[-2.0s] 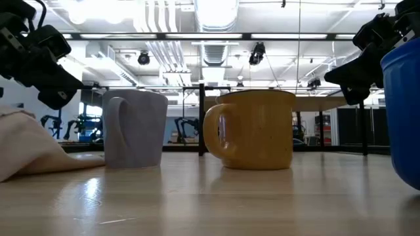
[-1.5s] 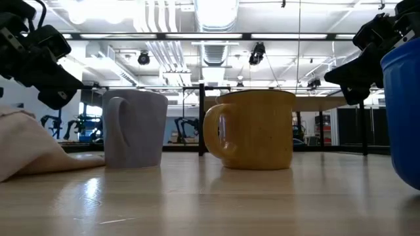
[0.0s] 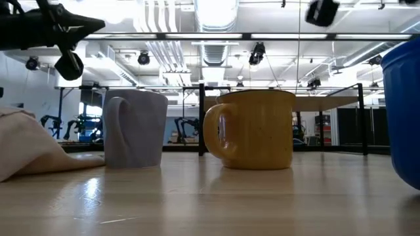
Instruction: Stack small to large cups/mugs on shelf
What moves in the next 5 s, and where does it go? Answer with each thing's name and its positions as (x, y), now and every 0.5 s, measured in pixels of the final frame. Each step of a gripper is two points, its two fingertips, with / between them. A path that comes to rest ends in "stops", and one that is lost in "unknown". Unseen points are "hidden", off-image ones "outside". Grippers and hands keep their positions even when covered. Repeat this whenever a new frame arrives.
blue mug: (406, 111) (406, 111) (406, 111) (406, 111) (406, 111) (411, 111) (334, 72) (253, 38) (233, 60) (239, 72) (243, 79)
robot's left gripper: (105, 26)/(105, 26) (100, 25)/(100, 25) (98, 40)/(98, 40) (97, 44)/(97, 44) (97, 45)/(97, 45) (100, 46)/(100, 46) (102, 42)/(102, 42) (104, 48)/(104, 48) (110, 29)/(110, 29) (115, 28)/(115, 28) (116, 31)/(116, 31)
robot's right gripper: outside outside outside outside outside outside (376, 25)/(376, 25) (267, 42)/(267, 42) (233, 60)/(233, 60) (248, 64)/(248, 64) (250, 78)/(250, 78)

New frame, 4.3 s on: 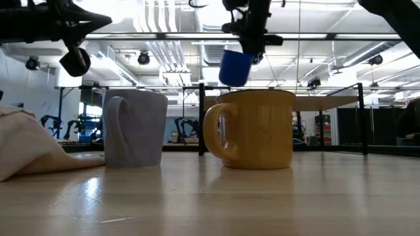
blue mug: (235, 68) (245, 79) (239, 79) (238, 80) (238, 81) (238, 81) (235, 79) stops
robot's left gripper: (113, 24)/(113, 24) (116, 30)/(116, 30) (118, 34)/(118, 34) (119, 35)/(119, 35) (119, 37)/(119, 37) (119, 37)/(119, 37) (119, 41)/(119, 41) stops
robot's right gripper: (248, 65)/(248, 65) (252, 74)/(252, 74) (246, 80)/(246, 80) (244, 79)/(247, 80) (244, 67)/(247, 68) (244, 83)/(244, 84) (227, 84)/(227, 84) (218, 79)/(218, 80) (244, 62)/(244, 62) (239, 40)/(239, 40) (216, 59)/(216, 59)

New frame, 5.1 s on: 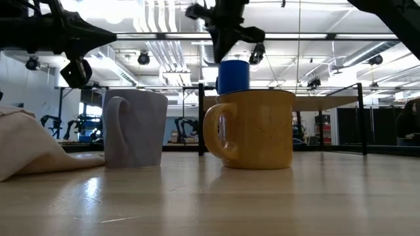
robot's left gripper: (116, 42)/(116, 42) (115, 47)/(115, 47) (115, 46)/(115, 46) (113, 44)/(113, 44) (133, 25)/(133, 25) (193, 48)/(193, 48) (208, 57)/(208, 57) (215, 70)/(215, 70) (216, 77)/(216, 77) (217, 78)/(217, 78) (217, 82)/(217, 82)
robot's right gripper: (220, 63)/(220, 63) (234, 64)/(234, 64) (238, 67)/(238, 67) (240, 57)/(240, 57) (257, 47)/(257, 47) (262, 59)/(262, 59) (263, 64)/(263, 64) (263, 69)/(263, 69) (258, 67)/(258, 67) (254, 64)/(254, 64) (252, 63)/(252, 63)

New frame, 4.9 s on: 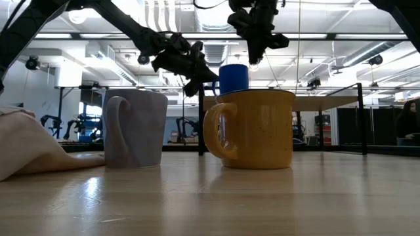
robot's left gripper: (219, 78)/(219, 78) (217, 76)/(217, 76) (216, 79)/(216, 79) (216, 79)/(216, 79) (216, 80)/(216, 80) (211, 74)/(211, 74) (201, 66)/(201, 66) (191, 67)/(191, 67) (168, 59)/(168, 59) (168, 57)/(168, 57) (154, 70)/(156, 66)
robot's right gripper: (252, 63)/(253, 63) (250, 63)/(250, 63) (267, 54)/(267, 54) (266, 80)/(267, 80) (259, 83)/(259, 83) (253, 83)/(253, 83) (243, 80)/(243, 80) (253, 81)/(253, 81) (289, 52)/(289, 52) (311, 52)/(320, 55) (333, 54)/(345, 57)

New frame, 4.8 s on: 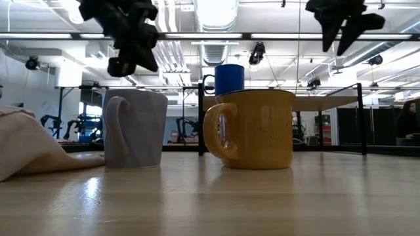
light gray mug: (134, 128) (134, 128) (134, 128) (134, 128) (139, 128) (139, 128) (162, 89) (184, 49) (198, 49) (205, 73) (220, 92)
robot's left gripper: (157, 69)/(157, 69) (149, 61)/(153, 54) (137, 83)/(141, 78) (126, 96)/(129, 92) (135, 110)/(137, 107) (133, 124)/(134, 122) (137, 125)/(137, 125) (172, 51)/(172, 51) (196, 52)/(196, 52) (202, 74)/(202, 74) (215, 95)/(216, 95)
robot's right gripper: (326, 53)/(338, 57) (337, 53)/(348, 57) (338, 52)/(347, 56) (338, 52)/(347, 56) (338, 52)/(348, 56) (339, 52)/(348, 56) (344, 53)/(354, 58) (348, 63)/(359, 70) (333, 38)/(344, 46) (338, 34)/(347, 41) (337, 34)/(344, 40)

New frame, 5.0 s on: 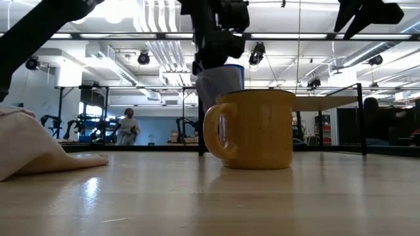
light gray mug: (220, 92) (219, 87) (217, 82) (215, 77) (181, 79) (163, 90) (161, 101) (161, 103) (162, 103) (165, 103) (167, 102)
robot's left gripper: (215, 95)/(216, 95) (218, 106)/(218, 106) (215, 105)/(215, 105) (211, 76)/(211, 76) (178, 68)/(178, 68) (158, 88)/(158, 87) (153, 102)/(154, 102) (153, 102)/(154, 102) (158, 101)/(159, 101) stops
robot's right gripper: (337, 34)/(344, 40) (337, 34)/(344, 40) (337, 34)/(344, 40) (339, 36)/(346, 41) (341, 37)/(347, 43) (300, 58)/(300, 58) (253, 102)/(253, 102) (220, 102)/(220, 102) (226, 106)/(226, 106) (232, 120)/(232, 120) (251, 111)/(251, 111)

